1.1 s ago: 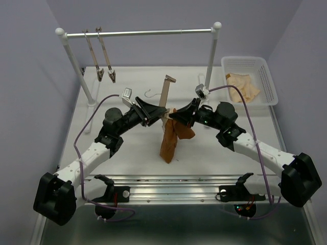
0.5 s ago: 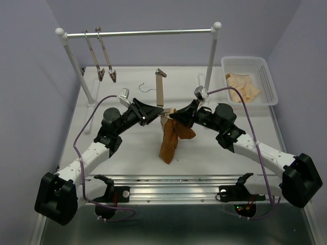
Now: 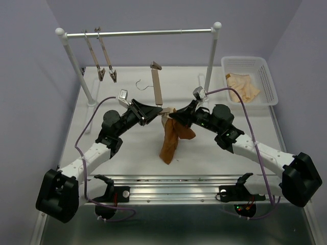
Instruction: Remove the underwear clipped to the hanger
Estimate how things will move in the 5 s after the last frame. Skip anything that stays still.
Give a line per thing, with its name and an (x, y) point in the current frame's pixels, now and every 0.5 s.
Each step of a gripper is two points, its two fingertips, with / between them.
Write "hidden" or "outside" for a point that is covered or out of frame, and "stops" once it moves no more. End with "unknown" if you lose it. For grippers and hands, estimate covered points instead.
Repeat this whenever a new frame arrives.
wooden clip hanger: (156, 88) (144, 88) (139, 93) (138, 96) (139, 97) (143, 81) (145, 53) (144, 49) (143, 49) (142, 59) (137, 62)
brown underwear: (174, 134) (180, 131) (196, 108) (225, 85) (258, 72) (231, 77) (235, 82) stops
robot's left gripper: (161, 110)/(161, 108) (156, 111)/(157, 109) (148, 113)/(151, 112) (142, 126)/(146, 124) (142, 120)/(147, 119) (144, 104)/(149, 103) (146, 77)/(153, 77) (142, 62)/(148, 62) (139, 62)/(146, 63) (135, 73)/(141, 75) (129, 65)/(136, 67)
robot's right gripper: (170, 113)/(170, 113) (179, 108)/(179, 108) (193, 90)/(193, 90) (264, 46)/(264, 46) (263, 30)/(263, 30) (242, 55)/(260, 58) (248, 46)/(269, 51) (246, 51)/(267, 54) (243, 53)/(264, 56) (243, 57)/(263, 60) (243, 56)/(263, 59)

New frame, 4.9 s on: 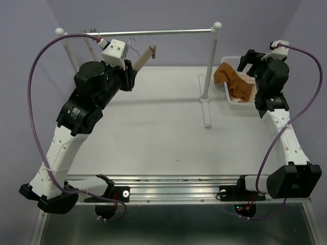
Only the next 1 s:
wooden clip hanger: (138, 64) (135, 51) (142, 53)
robot's left gripper: (130, 68)/(137, 70) (130, 54)/(137, 56) (133, 61)/(145, 65)

